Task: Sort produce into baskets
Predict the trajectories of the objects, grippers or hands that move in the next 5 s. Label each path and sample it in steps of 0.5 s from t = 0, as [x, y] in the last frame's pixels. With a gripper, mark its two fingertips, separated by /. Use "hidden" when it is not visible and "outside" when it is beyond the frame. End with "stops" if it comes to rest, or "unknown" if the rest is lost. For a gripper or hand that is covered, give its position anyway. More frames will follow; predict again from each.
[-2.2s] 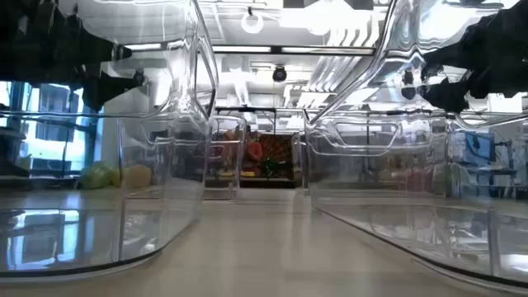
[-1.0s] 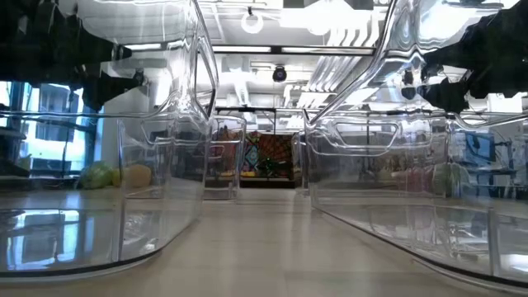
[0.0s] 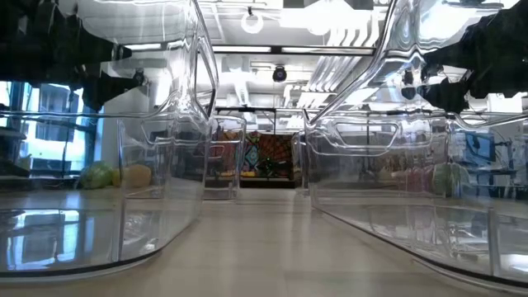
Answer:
robot's left gripper: [143, 85]/[134, 58] [143, 85]/[134, 58] [135, 17]/outside [142, 47]/[165, 36] [107, 130]/[136, 130] [95, 145]/[124, 150] [79, 144]/[114, 150] [79, 140]/[113, 148] [88, 145]/[121, 149] [75, 156]/[110, 163] [76, 168]/[111, 172]

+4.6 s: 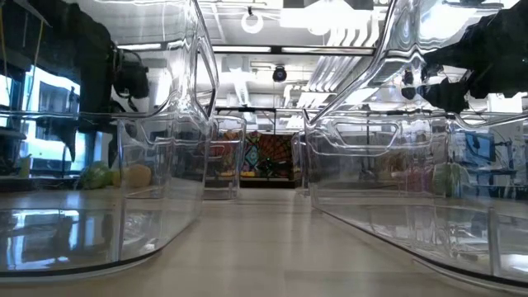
large green cabbage: [97, 176] [97, 176] [95, 176] [98, 167] [131, 110] [182, 70] [209, 61] [207, 101] [198, 173] [195, 174] [193, 174]
robot's left gripper: [77, 161]/[112, 166] [77, 170]/[111, 174] [81, 177]/[114, 182] [90, 176]/[113, 178] [131, 139]/[149, 130] [197, 82]/[207, 60] [217, 79]/[228, 58] [213, 87]/[223, 63] [222, 29]/[232, 9] [209, 23]/[228, 4] [209, 36]/[225, 14]
robot's right gripper: [420, 60]/[404, 92] [420, 60]/[404, 92] [420, 60]/[404, 92] [420, 61]/[404, 92] [420, 60]/[404, 92] [420, 60]/[404, 92] [420, 60]/[404, 92] [420, 60]/[404, 92] [418, 59]/[403, 89] outside/[424, 39] [446, 88]/[489, 98]

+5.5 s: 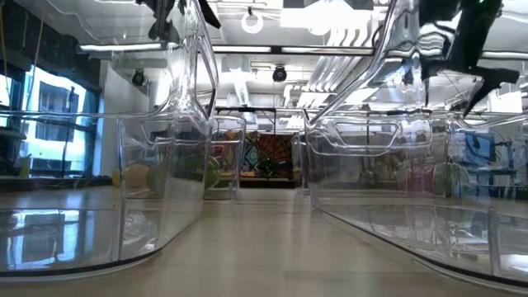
large green cabbage: [193, 174] [193, 174] [193, 174] [193, 174] [193, 174] [193, 174] [193, 174] [193, 174] [193, 174] [182, 174] [165, 174]
round green cabbage: [450, 179] [450, 179] [450, 179] [450, 179] [450, 179] [366, 126] [283, 73] [233, 83] [234, 88] [226, 124] [213, 174]
robot's left gripper: [201, 47]/[218, 28] [199, 47]/[217, 30] [199, 47]/[217, 30] [197, 45]/[217, 30] [199, 40]/[219, 24] [202, 5]/outside outside outside outside outside outside
robot's right gripper: [419, 110]/[461, 118] [439, 136]/[483, 136] [431, 162]/[473, 165] [439, 180]/[484, 185] [440, 177]/[472, 182] [388, 95]/[409, 105] [273, 61]/[283, 87] [223, 66]/[233, 94] [227, 78]/[239, 103] [224, 67]/[238, 103] [263, 47]/[273, 78]

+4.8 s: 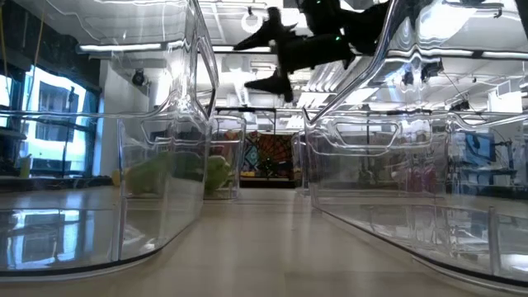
red tomato: hidden hidden hidden hidden hidden hidden hidden hidden [424, 62] [375, 103] [374, 140]
robot's right gripper: [237, 50]/[246, 84] [313, 39]/[320, 72] outside/[410, 30] outside outside outside outside outside [385, 71]/[402, 77] [360, 105]/[384, 106] [357, 111]/[389, 114]

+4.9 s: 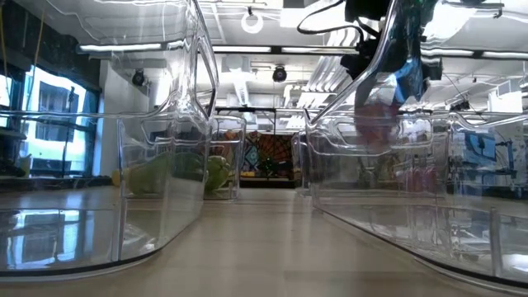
red tomato: [376, 125] [368, 172] [365, 174] stops
dark red bell pepper: [419, 179] [419, 179] [419, 179] [419, 179] [419, 179] [419, 179] [420, 179] [422, 179] [423, 179] [424, 173] [414, 137]
robot's left gripper: outside outside outside [236, 37]/[246, 8] [229, 62]/[239, 40] [218, 65]/[228, 45] [217, 65]/[228, 45] [218, 65]/[228, 44] [218, 65]/[228, 44] [224, 51]/[229, 27] [228, 22]/outside
robot's right gripper: [358, 111]/[391, 113] [356, 111]/[389, 116] [381, 124]/[415, 127] [394, 147]/[427, 153] [409, 166]/[440, 171] [409, 175]/[437, 182] [416, 176]/[447, 180] [417, 186]/[449, 188] [416, 193]/[450, 193] [427, 194]/[451, 192] [413, 140]/[436, 139]

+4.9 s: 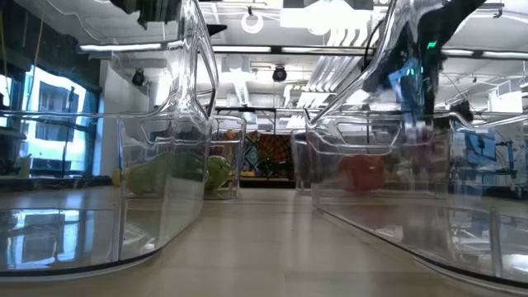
dark red bell pepper: [422, 151] [386, 95] [376, 103] [389, 132] [403, 161] [411, 178] stops
clear plastic bin: [87, 148] [87, 148] [87, 148] [87, 148] [87, 148] [87, 148] [87, 148] [87, 148] [90, 148] [99, 148] [107, 148]
robot's left gripper: [226, 24]/outside [241, 15]/outside [258, 11]/outside outside outside outside outside outside outside outside outside
robot's right gripper: [409, 156]/[432, 155] [351, 92]/[367, 101] [363, 111]/[381, 119] [373, 116]/[405, 128] [344, 91]/[374, 113] [359, 96]/[387, 113] stops

